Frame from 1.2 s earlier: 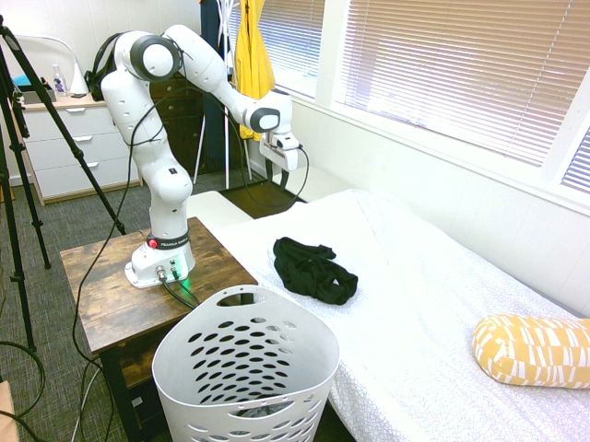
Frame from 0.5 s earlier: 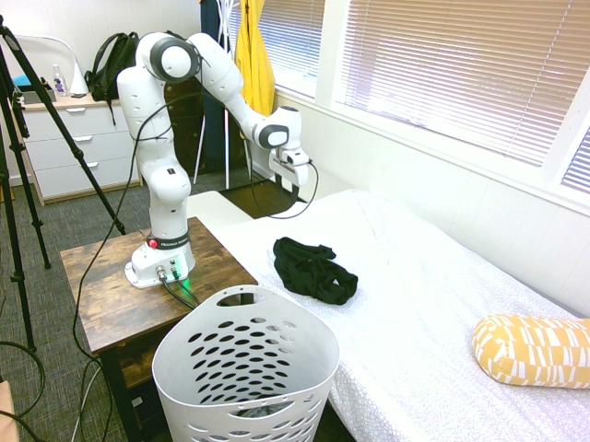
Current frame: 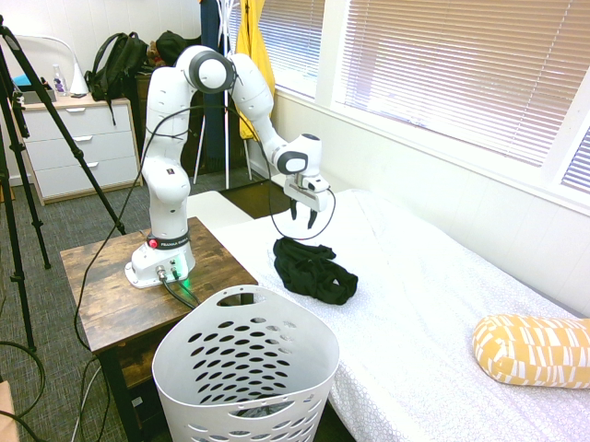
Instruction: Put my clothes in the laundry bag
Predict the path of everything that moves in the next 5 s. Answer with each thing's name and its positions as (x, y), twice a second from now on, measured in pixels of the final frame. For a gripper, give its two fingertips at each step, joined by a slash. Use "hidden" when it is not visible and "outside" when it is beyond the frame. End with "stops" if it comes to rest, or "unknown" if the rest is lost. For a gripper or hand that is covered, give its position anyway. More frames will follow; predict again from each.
gripper: (310, 227)/(296, 219) (324, 245)/(309, 236) (329, 255)/(315, 246) (327, 262)/(313, 253) (326, 265)/(312, 255) (323, 267)/(309, 257) (322, 270)/(308, 260) (322, 268)/(311, 260) (319, 266)/(314, 262) (318, 263)/(318, 263) (320, 237)/(320, 237)

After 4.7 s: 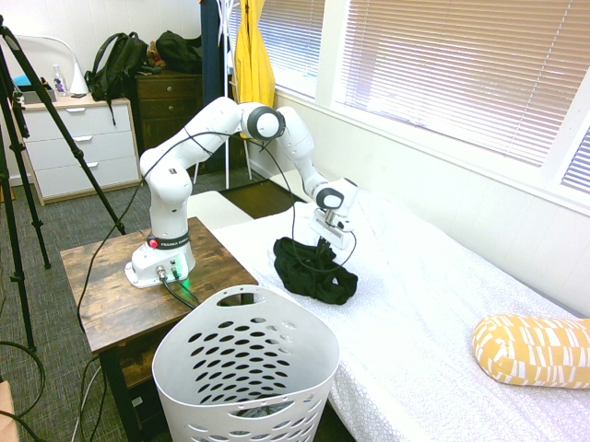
black garment: (313, 271) (313, 257) (316, 238) (326, 204) (319, 199) (309, 198) (277, 226) (259, 259) (206, 336) (218, 354) (228, 377)
gripper: (320, 255)/(320, 255) (322, 215)/(322, 215) (327, 183)/(327, 183) (336, 138)/(336, 138) (334, 102)/(334, 102) (321, 102)/(321, 102) (287, 112)/(287, 112) (253, 159)/(253, 159) (222, 227)/(222, 227) (213, 270)/(213, 270) (222, 286)/(221, 284)

